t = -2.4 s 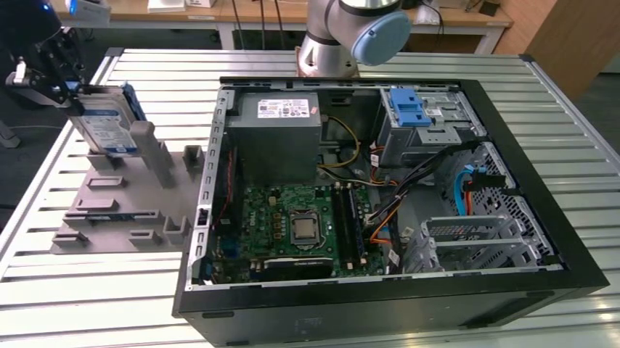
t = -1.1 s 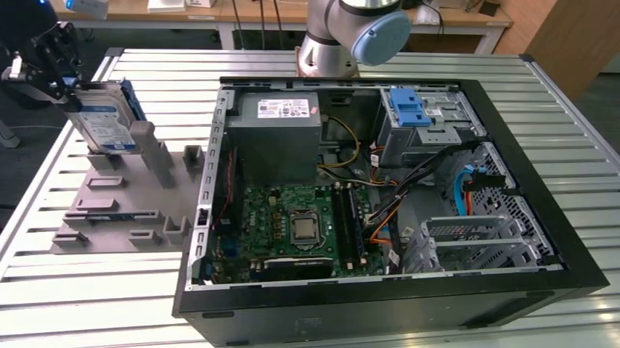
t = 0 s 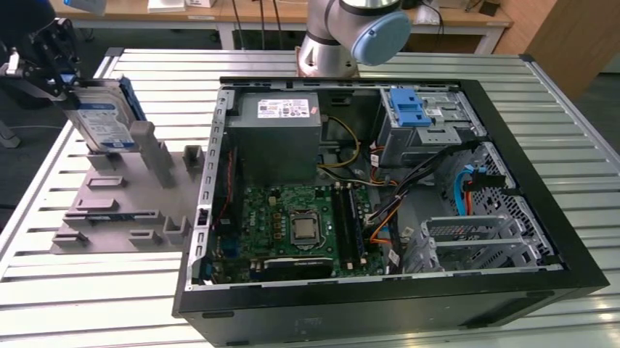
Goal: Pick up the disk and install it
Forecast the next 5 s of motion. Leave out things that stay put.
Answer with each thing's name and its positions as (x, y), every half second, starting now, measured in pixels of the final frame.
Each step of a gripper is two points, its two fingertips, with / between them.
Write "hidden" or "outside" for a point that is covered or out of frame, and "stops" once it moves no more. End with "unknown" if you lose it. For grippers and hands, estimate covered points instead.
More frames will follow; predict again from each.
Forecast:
black robot gripper: (72, 106)/(77, 95) (71, 106)/(76, 94) (70, 104)/(74, 92) (69, 102)/(73, 91) (68, 102)/(73, 90) (67, 101)/(72, 89) (67, 100)/(72, 88) stops

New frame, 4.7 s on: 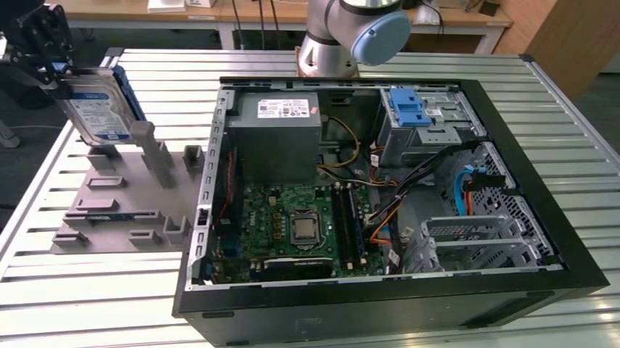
black robot gripper: (64, 97)/(69, 85) (63, 96)/(68, 84) (63, 96)/(68, 84) (63, 95)/(68, 84) (63, 95)/(68, 83) (62, 93)/(66, 82) (60, 91)/(65, 80) (59, 89)/(64, 77) (57, 88)/(63, 77) stops

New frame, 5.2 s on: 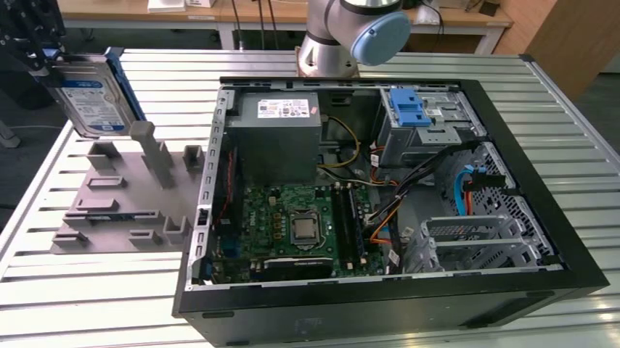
hard disk in blue caddy: (97, 95) (96, 94) (95, 93) (95, 92) (95, 92) (95, 92) (95, 92) (94, 90) (92, 87) stops
black robot gripper: (54, 84)/(60, 72) (53, 83)/(59, 71) (52, 82)/(58, 70) (52, 82)/(58, 70) (52, 82)/(57, 70) (51, 81)/(57, 70) (51, 81)/(57, 70) (50, 79)/(55, 67) (47, 75)/(53, 63) (45, 72)/(51, 60) (44, 70)/(50, 58)

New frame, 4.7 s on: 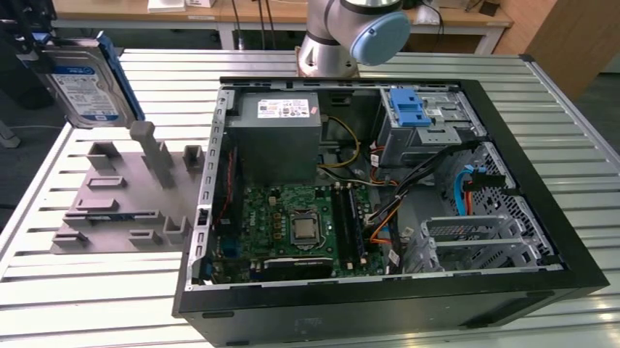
hard disk in blue caddy: (89, 83) (89, 82) (88, 81) (88, 80) (87, 79) (85, 76) (83, 73) (81, 70) (79, 67) stops
black robot gripper: (45, 71)/(50, 59) (43, 69)/(49, 58) (42, 68)/(48, 57) (42, 68)/(47, 56) (41, 66)/(47, 55) (39, 63)/(45, 52) (36, 60)/(42, 49) (34, 57)/(40, 45) (32, 54)/(39, 42) (30, 51)/(37, 40) (28, 50)/(35, 38)

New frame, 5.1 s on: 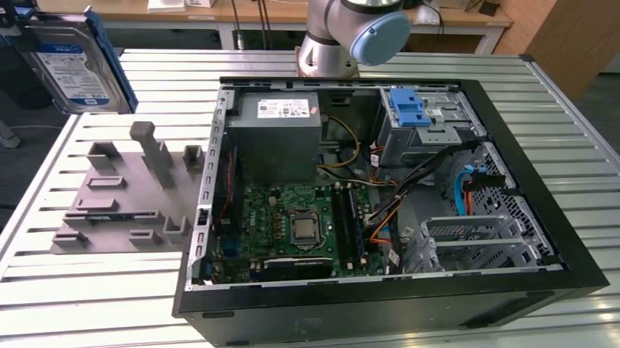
hard disk in blue caddy: (77, 63) (75, 60) (74, 58) (72, 55) (71, 53) (70, 51) (67, 47) (63, 42) (59, 35) (55, 28) (51, 21)
black robot gripper: (28, 49)/(35, 38) (26, 46)/(32, 35) (24, 44)/(30, 32) (22, 41)/(29, 30) (21, 39)/(27, 27) (19, 36)/(26, 25) (16, 32)/(22, 20) (11, 26)/(18, 14) (6, 18)/(14, 7) (1, 11)/(9, 0) outside

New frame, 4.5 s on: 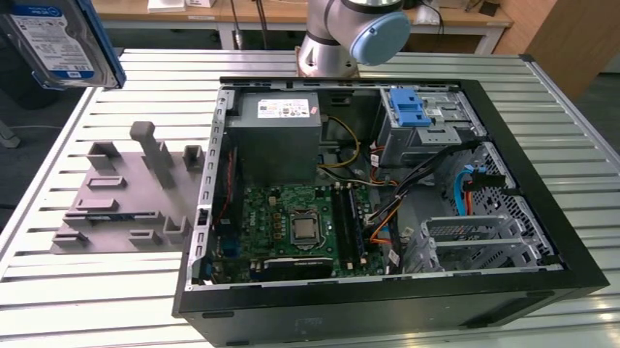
hard disk in blue caddy: (55, 28) (51, 21) (47, 14) (43, 7) (39, 2) (36, 5) (34, 7) stops

